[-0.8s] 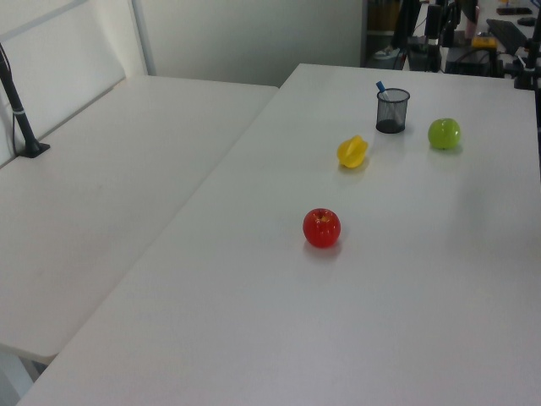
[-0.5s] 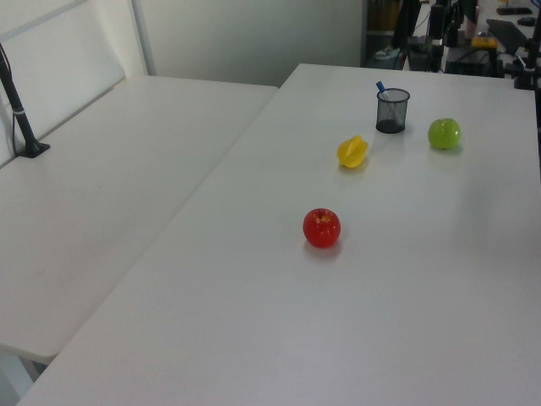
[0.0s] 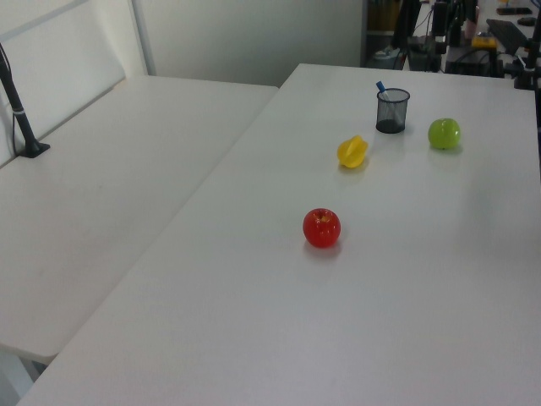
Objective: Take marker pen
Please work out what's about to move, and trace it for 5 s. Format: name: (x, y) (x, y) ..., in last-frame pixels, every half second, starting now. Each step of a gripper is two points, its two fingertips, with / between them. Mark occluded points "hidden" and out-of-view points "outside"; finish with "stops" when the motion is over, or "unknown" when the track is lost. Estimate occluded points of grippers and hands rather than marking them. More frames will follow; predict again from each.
gripper: (453, 44)/(440, 53) (456, 41)/(442, 50) (451, 35)/(436, 44) (433, 38)/(417, 47) (424, 35)/(405, 43) (416, 38)/(395, 46) (404, 51)/(384, 60) (401, 61)/(384, 70) (395, 79)/(380, 87) (392, 83)/(383, 88) (389, 84)/(385, 86)

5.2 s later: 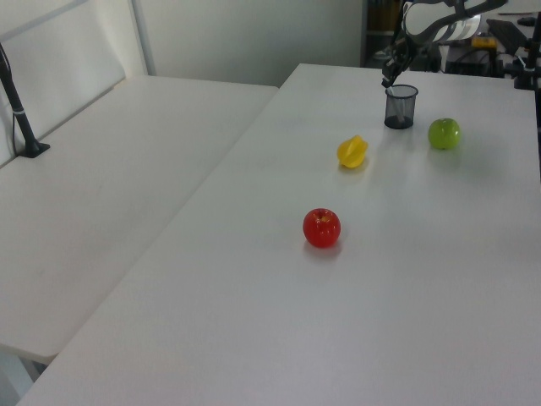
blue and white marker pen: (395, 101) (392, 82) (396, 59) (414, 63) (427, 87) (434, 114) (432, 144) (424, 164) (420, 176) (419, 183) (420, 187)
gripper: (388, 84)/(385, 86) (386, 64)/(383, 66) (390, 36)/(387, 37) (406, 43)/(403, 44) (414, 72)/(412, 73) (413, 103)/(411, 105) (411, 134)/(410, 136) (404, 153)/(402, 156) (398, 168)/(397, 171) (397, 164)/(393, 172) (396, 148)/(386, 164)

